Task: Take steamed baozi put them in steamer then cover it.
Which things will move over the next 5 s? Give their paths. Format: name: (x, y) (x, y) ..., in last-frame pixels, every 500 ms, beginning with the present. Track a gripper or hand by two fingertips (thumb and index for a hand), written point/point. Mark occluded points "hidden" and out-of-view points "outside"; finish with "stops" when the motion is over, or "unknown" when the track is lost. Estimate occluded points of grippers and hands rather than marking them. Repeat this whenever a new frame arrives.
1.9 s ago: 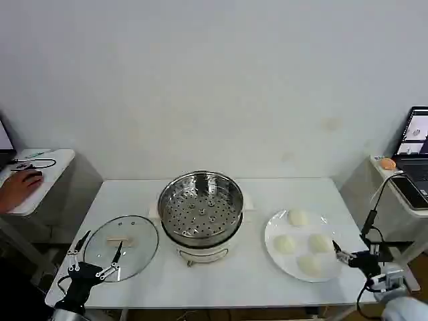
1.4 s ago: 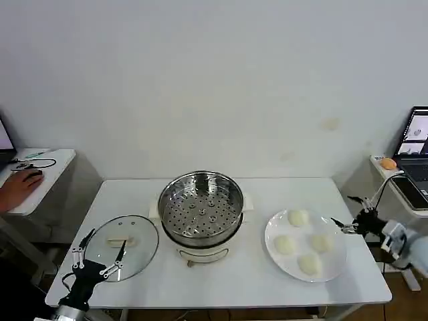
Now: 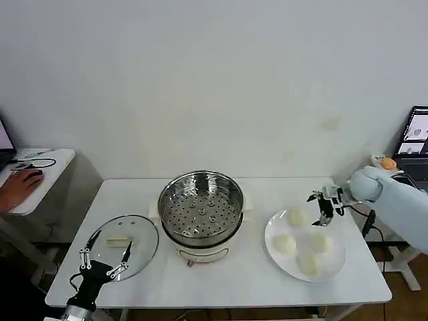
white baozi: (298, 217) (298, 217) (298, 217) (298, 217) (298, 216) (285, 196) (269, 173) (237, 172) (216, 185) (207, 194) (204, 196)
robot's left gripper: (105, 230)/(132, 240) (103, 228)/(130, 238) (102, 228)/(128, 238) (102, 229)/(128, 239) (102, 230)/(129, 240) (102, 231)/(129, 241) (99, 230)/(127, 240) (96, 231)/(123, 240) (92, 232)/(120, 241) stops
robot's right gripper: (308, 225)/(304, 206) (304, 229)/(299, 211) (299, 228)/(295, 210) (298, 227)/(295, 212) (298, 223)/(295, 211) (290, 203)/(286, 190) (265, 178)/(255, 166) (235, 178)/(222, 169) (217, 193)/(203, 189) (212, 198)/(198, 195) (210, 199)/(195, 195)

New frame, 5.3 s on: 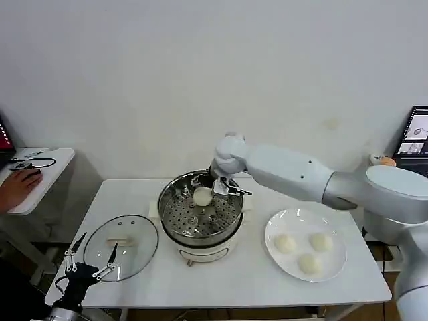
white baozi: (285, 244) (285, 244) (285, 244) (285, 244) (285, 244) (285, 244) (285, 244) (285, 244) (283, 238) (280, 222) (260, 194)
robot's left gripper: (90, 232)/(118, 241) (93, 231)/(121, 240) (97, 228)/(124, 239) stops
robot's right gripper: (212, 198)/(192, 193) (222, 189)/(204, 177) (264, 194)/(253, 175) (283, 220)/(275, 201) (288, 242)/(282, 223) (287, 251)/(281, 233) (286, 254)/(280, 235) (286, 256)/(280, 237) (285, 251)/(280, 235) (280, 228)/(275, 212) (256, 200)/(252, 182)

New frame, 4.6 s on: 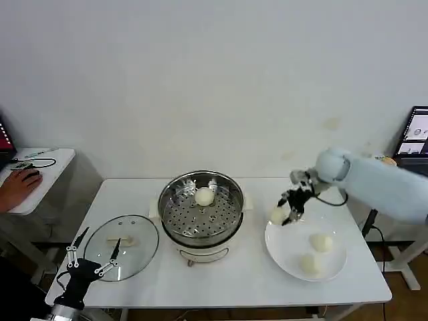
white baozi: (279, 215) (255, 189) (209, 194) (192, 204) (183, 210) stops
human hand: (13, 174)/(35, 170) (13, 174)/(35, 170) (5, 171)/(19, 164) outside outside outside outside outside outside outside outside
robot's left gripper: (93, 227)/(121, 237) (94, 228)/(121, 237) (93, 227)/(121, 237) (94, 227)/(121, 237) (95, 229)/(122, 238) (95, 231)/(122, 240) (99, 230)/(126, 241) (101, 231)/(127, 242) stops
robot's right gripper: (279, 220)/(274, 204) (247, 198)/(243, 181) (204, 208)/(202, 190) (185, 218)/(184, 201) (182, 222)/(182, 205) (181, 222)/(181, 201) (199, 198)/(198, 177) (265, 201)/(260, 180) (310, 242)/(302, 222) (318, 264)/(309, 244) (314, 275)/(304, 254)

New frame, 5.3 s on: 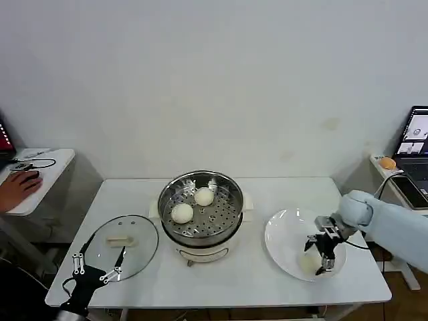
white baozi: (310, 263) (310, 263) (305, 246) (273, 204) (239, 190) (215, 204) (209, 218) (204, 224) stops
human hand: (12, 175)/(36, 172) (11, 175)/(34, 173) (12, 175)/(35, 171) (11, 174)/(28, 167) (9, 173)/(29, 167) outside outside outside outside outside outside
robot's right gripper: (312, 275)/(302, 255) (311, 275)/(303, 258) (304, 255)/(296, 238) (275, 207)/(265, 191) (236, 199)/(219, 187) (222, 213)/(203, 207) (218, 226)/(198, 223) (219, 230)/(195, 229) (216, 218)/(193, 216) (242, 207)/(222, 193) (291, 215)/(280, 195)

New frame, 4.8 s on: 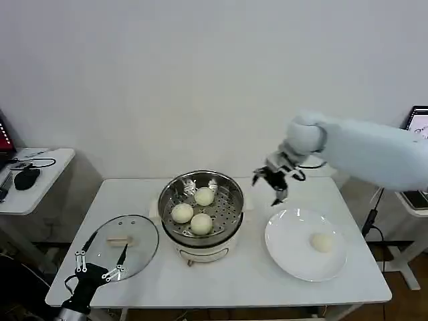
white baozi: (321, 242) (321, 242) (321, 242) (321, 242) (321, 242) (321, 241) (311, 226) (280, 195) (247, 193) (231, 195) (227, 201)
robot's right gripper: (272, 209)/(257, 191) (309, 226)/(301, 206) (319, 240)/(314, 221) (320, 249)/(315, 231) (321, 254)/(315, 235) (321, 252)/(316, 237) (314, 240)/(309, 225) (278, 205)/(273, 189) (240, 201)/(235, 184) (227, 209)/(221, 193) (225, 213)/(220, 198)

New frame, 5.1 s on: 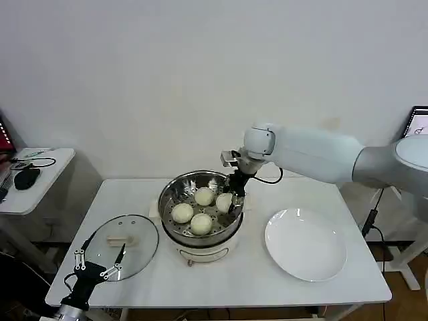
human hand: (1, 169)/(10, 157) outside outside (13, 172)/(36, 167) (13, 172)/(36, 167) (2, 170)/(11, 157) outside outside outside outside outside
robot's left gripper: (100, 232)/(126, 242) (100, 231)/(126, 241) (103, 226)/(129, 237) (103, 217)/(130, 227) (99, 209)/(127, 218) (95, 208)/(125, 217) (94, 212)/(125, 220) (94, 219)/(125, 227) (93, 226)/(123, 235) (94, 237)/(119, 246) (106, 243)/(122, 254)
robot's right gripper: (226, 214)/(221, 198) (225, 214)/(219, 195) (224, 192)/(221, 172) (230, 144)/(242, 127) (263, 142)/(284, 134) (282, 186)/(306, 182) (289, 216)/(313, 214) (288, 227)/(313, 225) (287, 230)/(312, 229) (286, 235)/(311, 234) (287, 239)/(312, 238)

